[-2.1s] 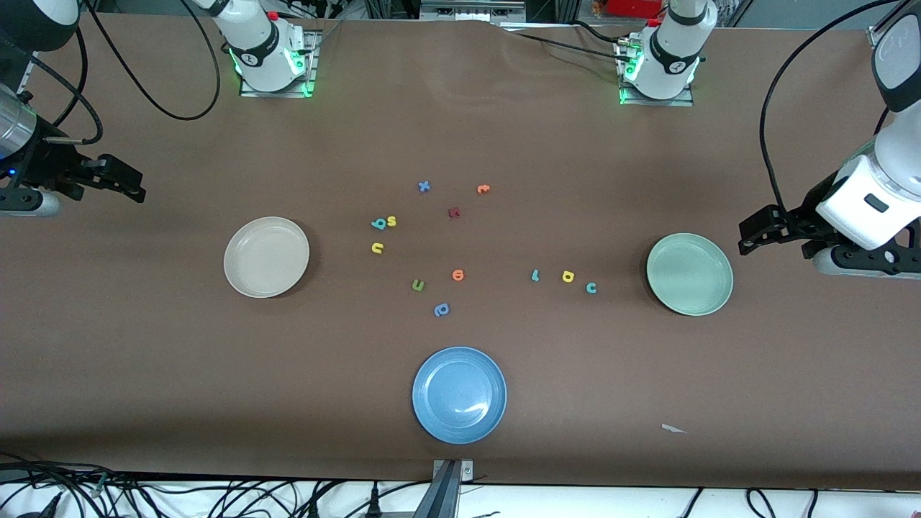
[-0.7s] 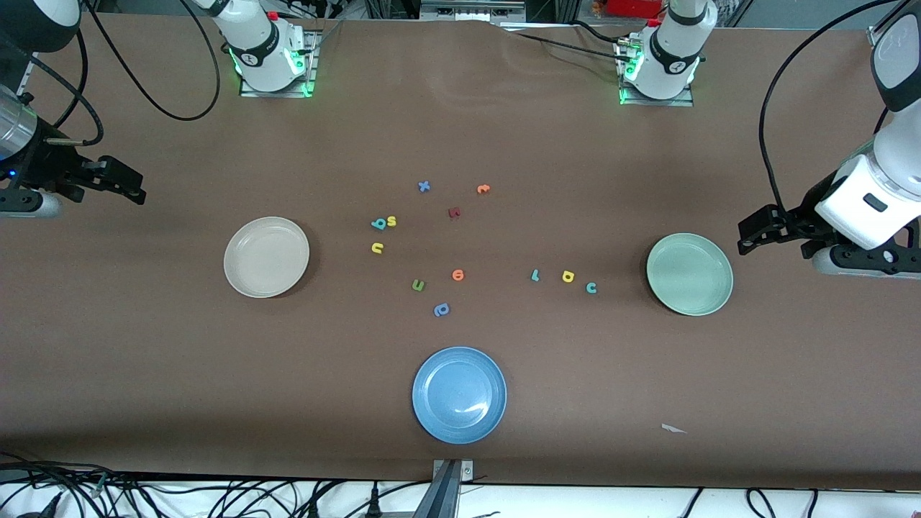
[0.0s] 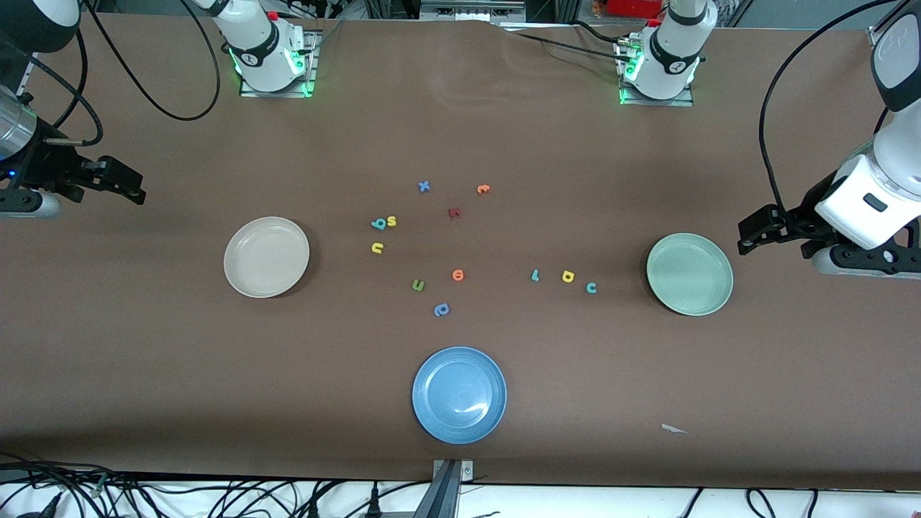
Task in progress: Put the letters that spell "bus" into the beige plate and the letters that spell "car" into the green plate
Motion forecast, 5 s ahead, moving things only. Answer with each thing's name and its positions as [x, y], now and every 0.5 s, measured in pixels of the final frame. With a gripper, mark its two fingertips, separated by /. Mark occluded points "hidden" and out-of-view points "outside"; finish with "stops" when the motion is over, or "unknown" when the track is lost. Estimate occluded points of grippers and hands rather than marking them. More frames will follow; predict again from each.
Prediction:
robot's right gripper: [85, 198]/[141, 200] [84, 198]/[140, 200] [85, 196]/[141, 198] [86, 196]/[141, 198] [86, 196]/[141, 198] [86, 196]/[141, 198] [86, 196]/[141, 198] [86, 196]/[141, 198] [86, 196]/[141, 198] [88, 196]/[144, 198] [161, 200]/[214, 194]

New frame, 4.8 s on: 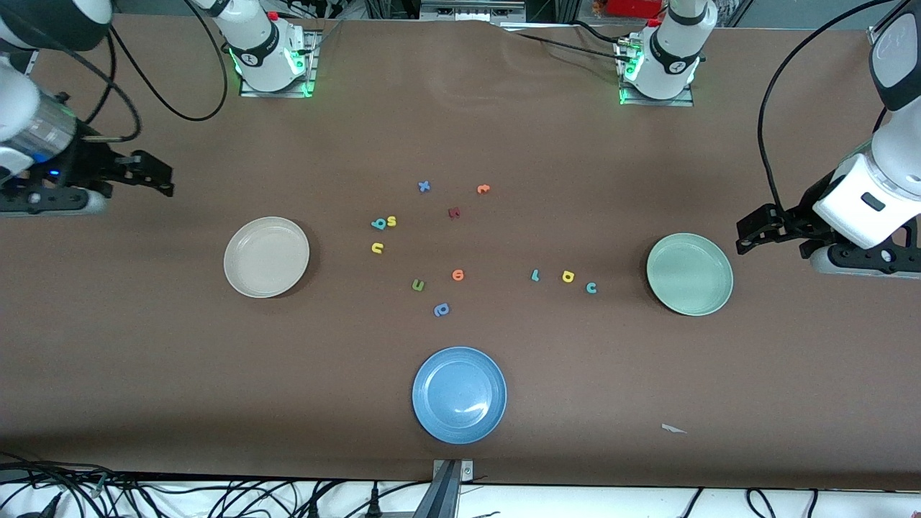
robot's left gripper: [740, 248]/[798, 252] [741, 248]/[799, 251] [741, 244]/[799, 247] [708, 251]/[761, 255] [634, 271]/[679, 277] [587, 270]/[626, 274] [572, 279]/[604, 276] [578, 286]/[611, 280] [580, 289]/[608, 282] [581, 291]/[599, 286] [586, 295]/[594, 293]
robot's right gripper: [113, 194]/[169, 192] [206, 211]/[256, 203] [280, 231]/[326, 232] [346, 241]/[372, 245] [363, 246]/[384, 249] [371, 249]/[391, 252] [369, 248]/[388, 252] [371, 250]/[382, 252] [295, 259]/[307, 260] [251, 257]/[269, 256] [274, 248]/[312, 250]

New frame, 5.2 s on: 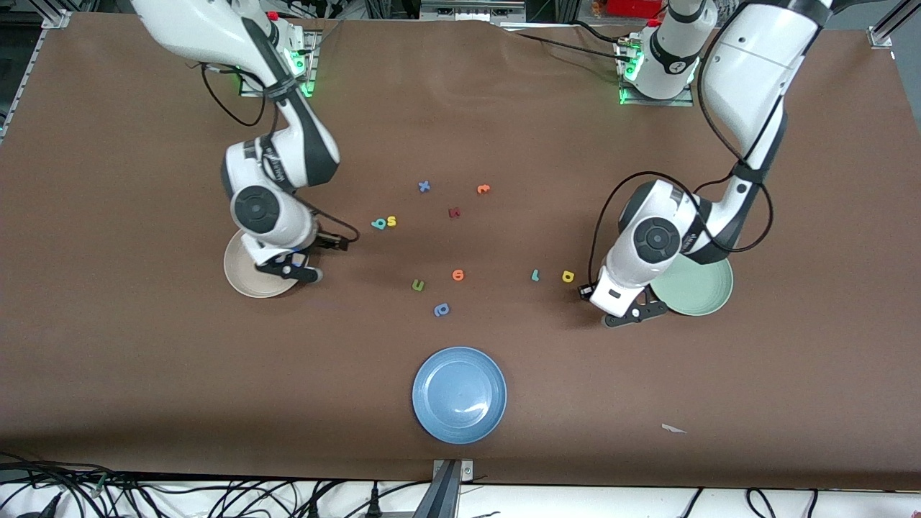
teal letter b: [378, 223] hidden hidden hidden hidden hidden hidden hidden hidden hidden [266, 240]
yellow letter a: [567, 276] [567, 276] [567, 276] hidden hidden hidden hidden hidden hidden hidden [557, 249]
robot's left gripper: [593, 297]/[602, 295] [649, 278]/[659, 278] [662, 267]/[671, 268] [656, 268]/[684, 269] [614, 272]/[653, 267] [555, 284]/[586, 274] [557, 287]/[585, 278] [552, 286]/[575, 277] [553, 286]/[570, 280] [557, 285]/[568, 281] [570, 281]/[574, 280]
robot's right gripper: [299, 239]/[336, 246] [364, 211]/[390, 230] [371, 214]/[384, 230] [372, 213]/[383, 230] [374, 214]/[383, 229] [377, 216]/[384, 228] [378, 218]/[384, 227] [322, 226]/[330, 236] [262, 231]/[273, 240] [267, 224]/[299, 245] [332, 221]/[356, 242]

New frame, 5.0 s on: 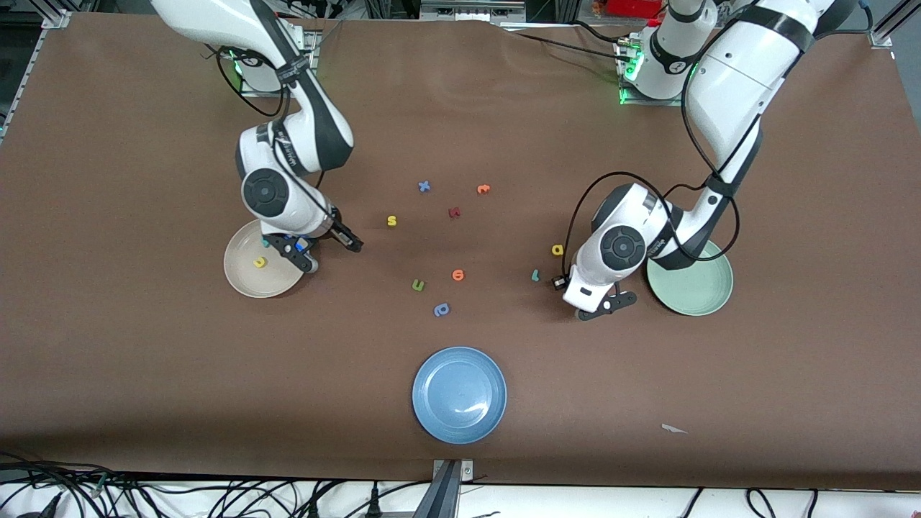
yellow letter s: [391, 220] [391, 220] hidden hidden hidden hidden hidden hidden hidden hidden [273, 258]
robot's left gripper: [569, 281]/[573, 280] [569, 281]/[582, 276] [558, 270]/[573, 265] [554, 257]/[571, 251] [545, 252]/[561, 246] [545, 250]/[561, 244] [548, 249]/[558, 245] [612, 256]/[624, 253] [691, 263]/[705, 263] [694, 275]/[710, 275] [648, 285]/[686, 280]
robot's right gripper: [329, 220]/[354, 242] [382, 214]/[401, 235] [388, 215]/[403, 232] [388, 218]/[400, 231] [391, 221]/[398, 228] [361, 226]/[368, 234] [289, 244]/[298, 250] [266, 250]/[283, 258] [235, 236]/[277, 248] [154, 205]/[209, 212] [116, 233]/[169, 234]

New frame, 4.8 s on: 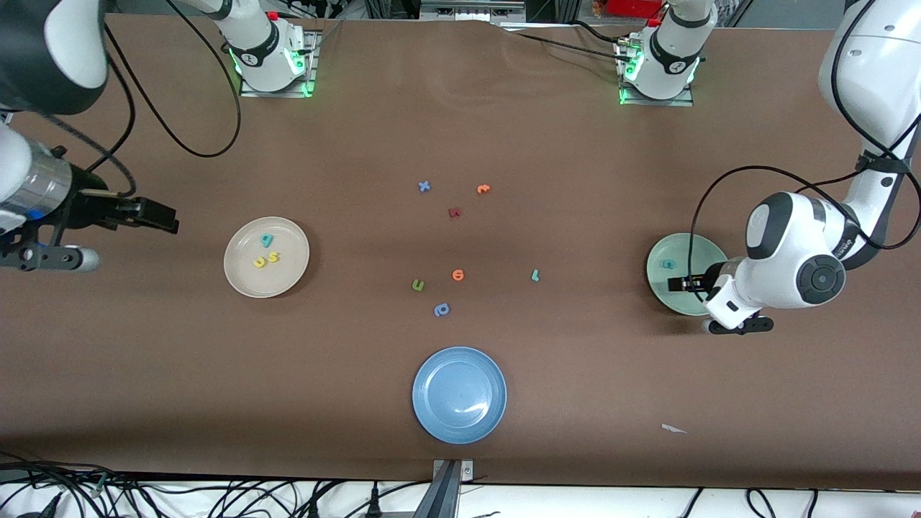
robot's left gripper: [671, 284]/[703, 282] [584, 277]/[621, 265] [530, 278]/[562, 262] [525, 281]/[555, 267] [522, 277]/[549, 266] [525, 282]/[546, 273] [527, 284]/[544, 276] [533, 283]/[537, 281] [539, 289]/[542, 287] [578, 290]/[581, 289] [684, 285]/[688, 285]
robot's right gripper: [120, 223]/[175, 227] [117, 236]/[170, 237] [115, 236]/[169, 237] [115, 236]/[169, 237] [103, 229]/[160, 229] [100, 197]/[154, 198] [108, 196]/[161, 198] stops

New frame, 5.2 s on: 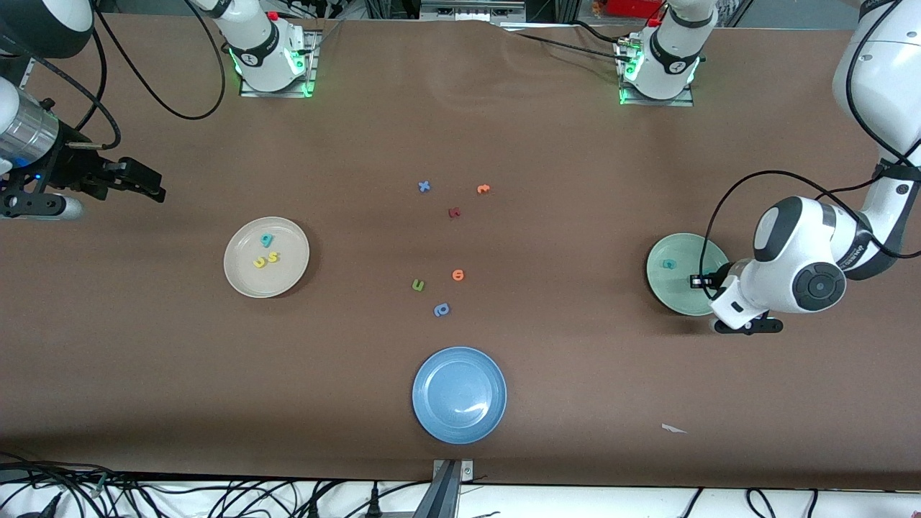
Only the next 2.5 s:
robot's left gripper: [700, 280]/[704, 280] [687, 274]/[709, 273] [685, 275]/[724, 274] [686, 277]/[726, 276] [689, 283]/[729, 282] [691, 284]/[730, 283]

